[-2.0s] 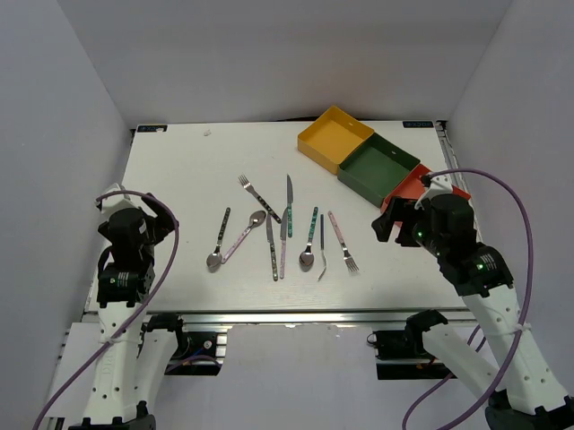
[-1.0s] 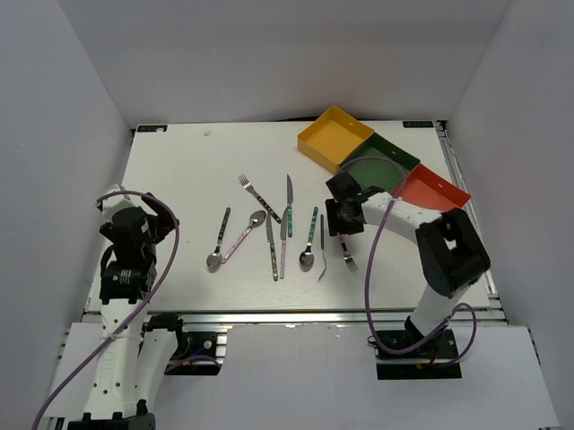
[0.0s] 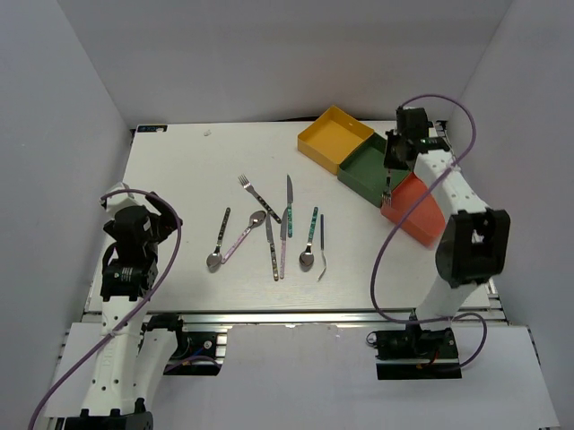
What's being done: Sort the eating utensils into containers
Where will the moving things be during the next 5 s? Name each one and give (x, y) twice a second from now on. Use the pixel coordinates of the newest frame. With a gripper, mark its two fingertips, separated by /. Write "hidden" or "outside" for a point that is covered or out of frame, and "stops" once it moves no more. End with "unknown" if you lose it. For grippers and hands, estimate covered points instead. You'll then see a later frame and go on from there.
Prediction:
pink-handled fork: (388, 176) (379, 163) (382, 171) stops
green-handled fork: (322, 247) (322, 247) (322, 247) (323, 247) (329, 235) (350, 201) (382, 166) (378, 172) stops
black-handled fork: (259, 198) (259, 198) (259, 198) (259, 198) (259, 198) (259, 198) (259, 198) (259, 198) (259, 198) (259, 198) (280, 185)
robot's left gripper: (144, 228)/(171, 210) (149, 227)/(176, 210) (150, 227)/(178, 210) (149, 227)/(176, 210) (149, 227)/(177, 210) (150, 226)/(177, 210) (153, 226)/(181, 210) (154, 226)/(182, 211) (159, 227)/(187, 212) (171, 231)/(198, 218) (178, 231)/(204, 219)
robot's right gripper: (388, 164)/(389, 164) (379, 150)/(382, 151) (361, 155)/(382, 155) (317, 230)/(327, 228) (322, 235)/(322, 235) (361, 160)/(361, 160) (378, 153)/(378, 153) (370, 152)/(392, 151) (300, 205)/(327, 201) (252, 196)/(267, 188) (263, 197)/(263, 197)

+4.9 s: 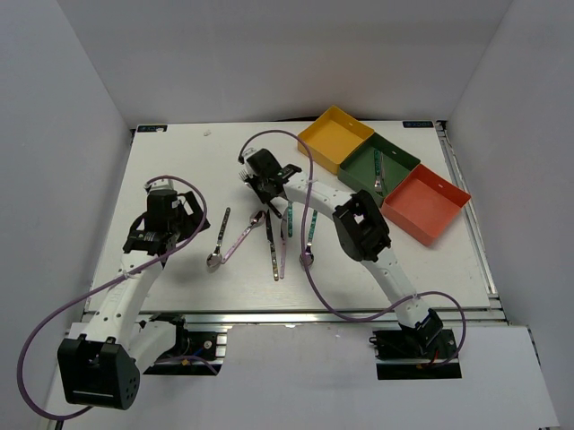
black-handled fork: (260, 193) (336, 159) (374, 158) (372, 166) (370, 168) (370, 168) hidden (370, 168) stops
green-handled spoon: (309, 239) (309, 239) (309, 239) (309, 239) (309, 239) (318, 235) (367, 200) (421, 195) (430, 201) hidden hidden
robot's left gripper: (178, 231)/(205, 219) (180, 230)/(207, 219) (182, 229)/(209, 218) (183, 230)/(210, 220) (183, 230)/(210, 220) (186, 231)/(214, 221) (189, 229)/(217, 221) (192, 228)/(220, 221) (193, 228)/(222, 221) (201, 225)/(229, 220) (238, 235)/(258, 236)
robot's right gripper: (263, 197)/(263, 197) (303, 157)/(304, 156) (381, 168)/(382, 168) (367, 161)/(394, 160) (308, 213)/(329, 213) (315, 227)/(315, 227) (380, 181)/(382, 182) (439, 175)/(441, 175) (418, 186)/(445, 184) (369, 167)/(399, 165) (347, 204)/(369, 202)

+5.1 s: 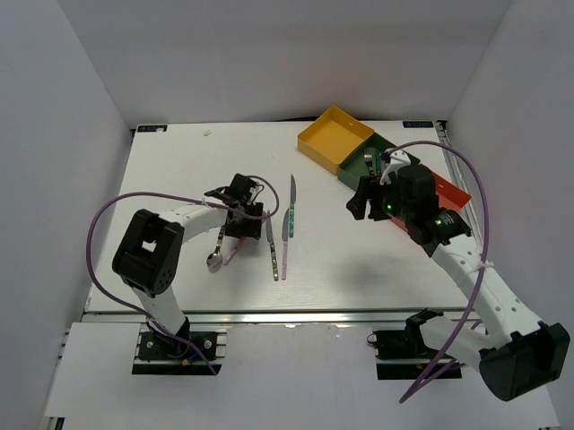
pink-handled spoon: (245, 236) (249, 238) (264, 222) (277, 216) (347, 192) (408, 189) (418, 202) hidden hidden (416, 202) (416, 202)
black-handled spoon: (219, 239) (219, 239) (219, 239) (219, 239) (219, 239) (219, 239) (219, 239) (219, 239) (222, 238) (246, 239) (274, 241)
robot's left gripper: (241, 236)/(258, 237) (249, 237)/(249, 237) (261, 222)/(261, 222) (284, 213)/(284, 213) (235, 199)/(264, 190) (200, 228)/(230, 227) (190, 226)/(221, 224) (204, 219)/(227, 218) (220, 232)/(226, 231) (246, 238)/(248, 237) (279, 234)/(281, 234)
robot's right gripper: (347, 204)/(369, 201) (344, 217)/(366, 214) (307, 247)/(324, 243) (269, 229)/(283, 225) (329, 202)/(331, 202) (423, 189)/(425, 189) (416, 190)/(444, 190) (383, 182)/(413, 183) (351, 211)/(373, 209) (300, 231)/(319, 229) (276, 214)/(295, 217)

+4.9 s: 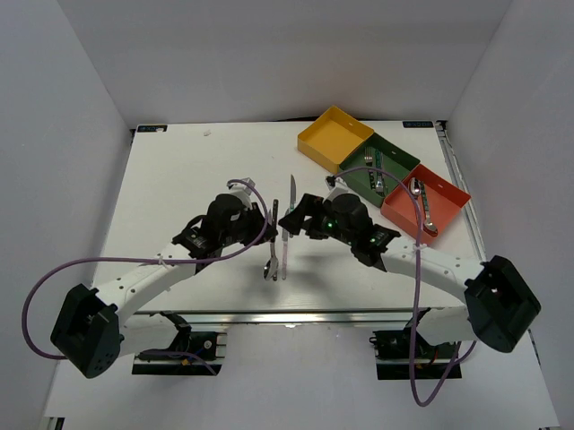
black-handled spoon: (273, 241) (283, 241) (378, 184) (427, 198) (424, 205) hidden hidden hidden (424, 206) stops
black-handled knife: (272, 245) (272, 245) (272, 245) (272, 245) (272, 245) (272, 245) (274, 245) (273, 248) (283, 244) (296, 239) (307, 202)
robot's left gripper: (275, 232)/(276, 232) (284, 232)/(286, 232) (244, 206)/(272, 204) (223, 237)/(252, 239) (225, 236)/(253, 239) (234, 245)/(262, 243) (260, 252)/(278, 252) (276, 250)/(279, 249) (279, 249)/(282, 249) (295, 248)/(297, 248) (276, 241)/(303, 242)
robot's right gripper: (279, 221)/(299, 224) (278, 210)/(284, 211) (367, 161)/(369, 161) (438, 151)/(439, 151) (419, 164)/(447, 163) (372, 147)/(403, 147) (347, 213)/(369, 214) (342, 222)/(365, 221) (305, 238)/(322, 241) (284, 225)/(291, 227) (292, 213)/(292, 213)

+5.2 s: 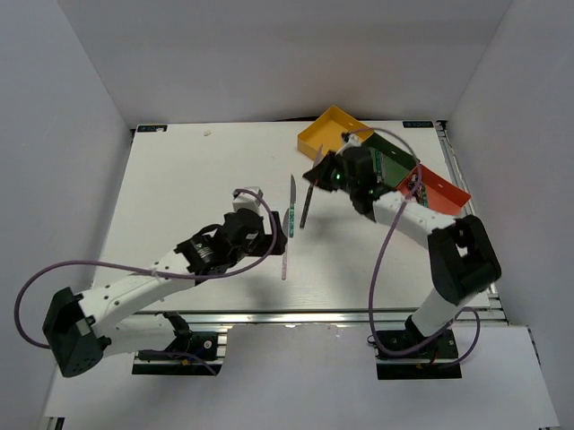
black-handled knife: (311, 186) (344, 114) (334, 141) stops
pink-handled knife: (285, 244) (285, 244) (285, 244) (285, 244) (283, 245) (276, 248) (285, 234) (297, 199) (338, 111) (338, 139) (334, 142)
robot's left gripper: (257, 238)/(285, 239) (239, 255)/(268, 259) (243, 262)/(271, 264) (265, 249)/(289, 250) (283, 254)/(285, 255) (273, 264)/(273, 264) (283, 254)/(283, 254) (254, 244)/(283, 245) (239, 256)/(269, 259) (257, 240)/(287, 242) (281, 219)/(301, 220)
robot's right gripper: (305, 175)/(305, 175) (340, 102)/(340, 102) (333, 108)/(352, 109) (354, 113)/(380, 118) (346, 186)/(371, 188) (305, 216)/(322, 218) (273, 228)/(280, 230) (288, 182)/(288, 182) (336, 98)/(336, 98) (332, 112)/(354, 112) (367, 133)/(395, 137)

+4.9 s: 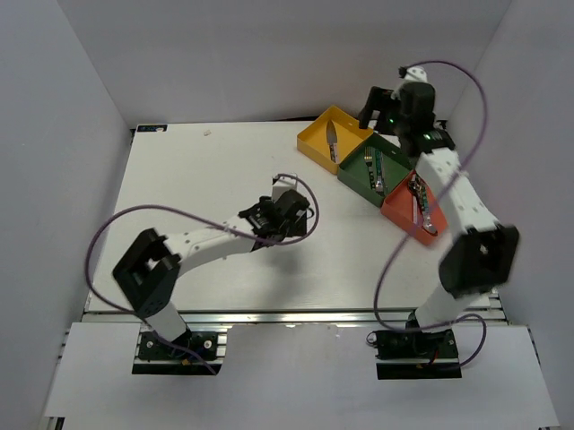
green-handled knife: hidden (293, 205) (292, 212) (307, 211) (314, 206) (339, 113) (348, 115) (340, 138) (337, 140) stops
robot's left gripper: (275, 223)/(299, 224) (289, 223)/(300, 224) (293, 228)/(295, 228) (303, 236)/(305, 236) (293, 232)/(318, 233) (232, 227)/(264, 229) (213, 235)/(246, 239) (209, 235)/(242, 238) (186, 224)/(220, 218) (161, 201)/(194, 185) (150, 219)/(182, 203)
robot's right gripper: (360, 115)/(387, 119) (353, 193)/(378, 195) (340, 198)/(362, 199) (318, 202)/(335, 209) (305, 213)/(305, 213) (334, 118)/(335, 118) (346, 121)/(348, 121) (329, 124)/(348, 125) (358, 107)/(387, 109) (382, 204)/(413, 203) (398, 221)/(431, 220)

